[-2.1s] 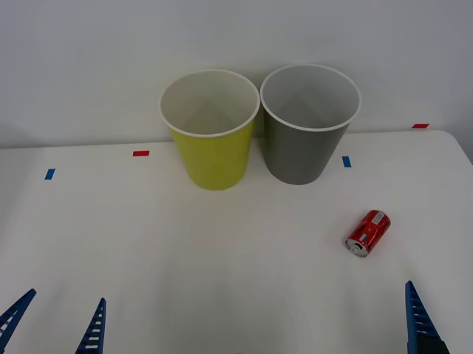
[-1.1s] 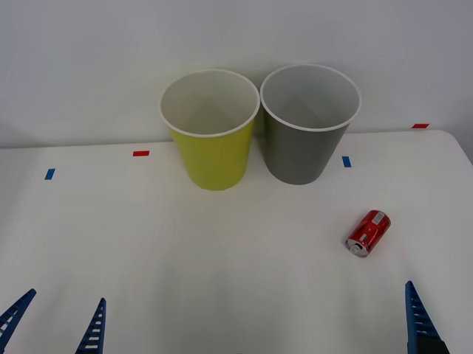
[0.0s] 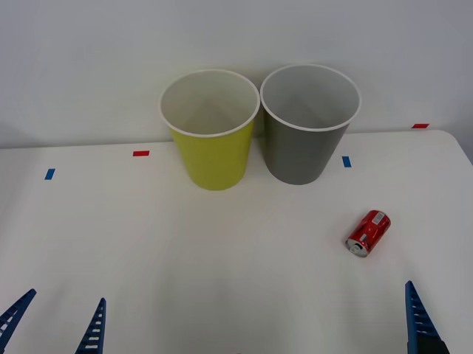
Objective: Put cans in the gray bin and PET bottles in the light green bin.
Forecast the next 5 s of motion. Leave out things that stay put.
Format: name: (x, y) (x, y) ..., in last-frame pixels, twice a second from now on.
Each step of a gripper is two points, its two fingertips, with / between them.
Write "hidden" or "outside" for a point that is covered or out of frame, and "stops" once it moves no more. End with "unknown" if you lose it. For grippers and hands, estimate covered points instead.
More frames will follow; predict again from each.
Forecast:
robot's right gripper: (413, 287)/outside (406, 293)/outside (397, 279)/(463, 280) (398, 263)/(459, 270) (409, 257)/(465, 272) (410, 238)/(459, 259) (412, 223)/(453, 255) (404, 224)/(443, 260) (375, 225)/(414, 256) (367, 218)/(407, 248) (361, 212)/(400, 240)

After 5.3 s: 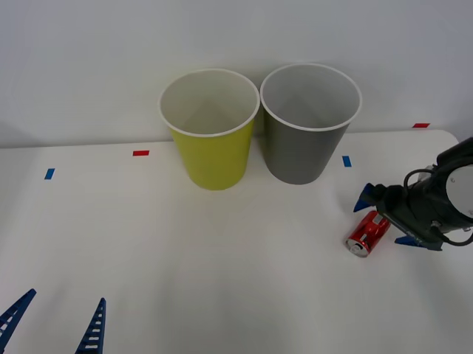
red soda can: (368, 233) (368, 233) (368, 233) (368, 233) (369, 234) (370, 235) (372, 235) (378, 238) (387, 231) (403, 205) (417, 163)
robot's right gripper: (357, 210)/(395, 238) (354, 217)/(394, 244) (355, 218)/(395, 244) (350, 217)/(389, 242) (350, 217)/(390, 242) (351, 219)/(388, 242) (365, 228)/(375, 234) (375, 235)/(377, 236) (380, 225)/(382, 226) (394, 199)/(396, 199) (412, 157)/(414, 157)

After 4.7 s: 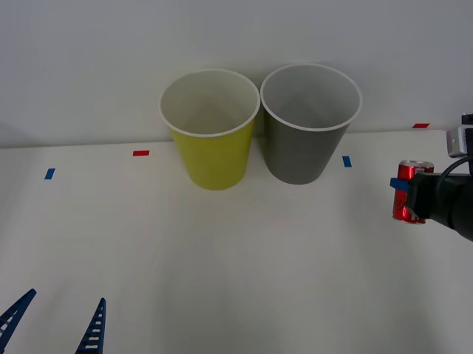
red soda can: (413, 192) (421, 139) (407, 82) (374, 46) (347, 32) (336, 30) (327, 29) hidden hidden hidden hidden
robot's right gripper: (402, 182)/(405, 182) (412, 126)/(415, 126) (400, 71)/(403, 70) (362, 27)/(365, 27) (338, 18)/(341, 17) (327, 15)/(330, 14) (318, 14)/(320, 13) (301, 20)/(334, 12) (290, 23)/(345, 9) (321, 25)/(381, 13) (369, 62)/(436, 55)

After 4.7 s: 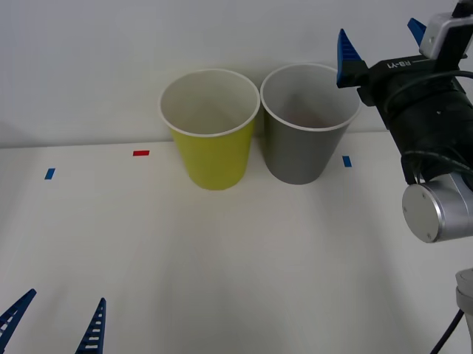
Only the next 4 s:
robot's right gripper: (343, 31)/(406, 22) (379, 76)/(447, 70) (392, 122)/(461, 116) (403, 166)/outside (409, 225)/outside (401, 268)/(468, 265) (390, 285)/(454, 282) stops

